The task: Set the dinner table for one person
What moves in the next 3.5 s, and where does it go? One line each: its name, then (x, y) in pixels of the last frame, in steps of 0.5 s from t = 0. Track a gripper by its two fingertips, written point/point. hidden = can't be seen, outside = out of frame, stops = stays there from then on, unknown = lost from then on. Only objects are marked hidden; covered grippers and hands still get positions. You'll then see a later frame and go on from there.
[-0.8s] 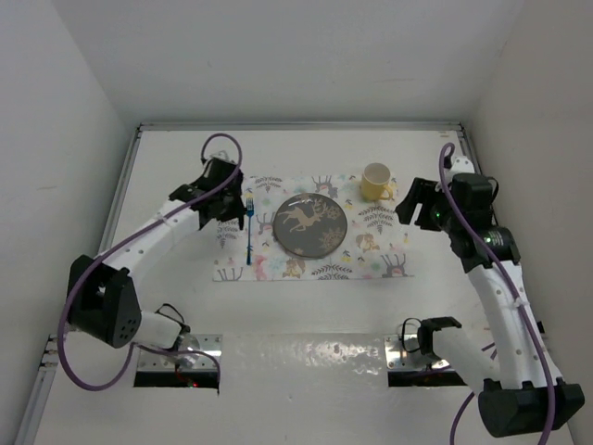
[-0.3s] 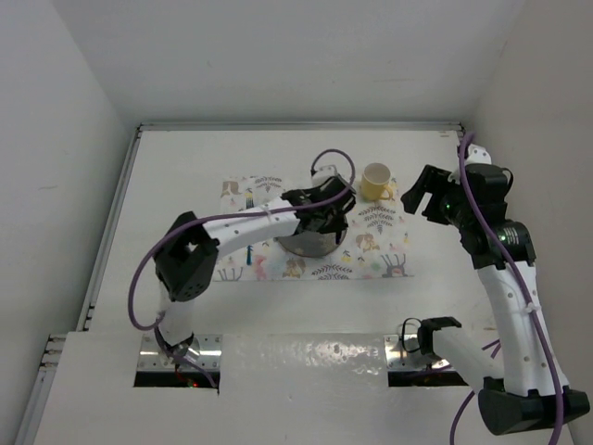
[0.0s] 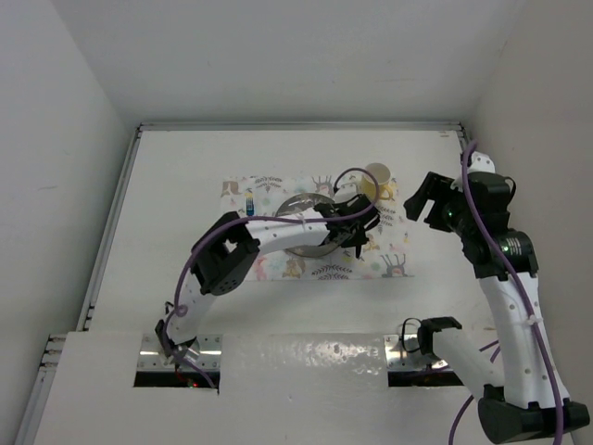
dark blue knife: (357, 225) (364, 226) (368, 226) stops
robot's left gripper: (356, 241)/(361, 241) (365, 243)/(370, 242) (370, 244)/(374, 243) (365, 246)/(379, 243) (326, 224)/(354, 220) (218, 205)/(257, 200) (172, 216)/(212, 211) (168, 218)/(208, 212)
robot's right gripper: (408, 202)/(437, 210) (407, 210)/(436, 217) (407, 211)/(436, 218) (405, 211)/(435, 219) (409, 207)/(440, 214) (418, 220)/(455, 227) (426, 224)/(464, 233) (426, 227)/(464, 235)

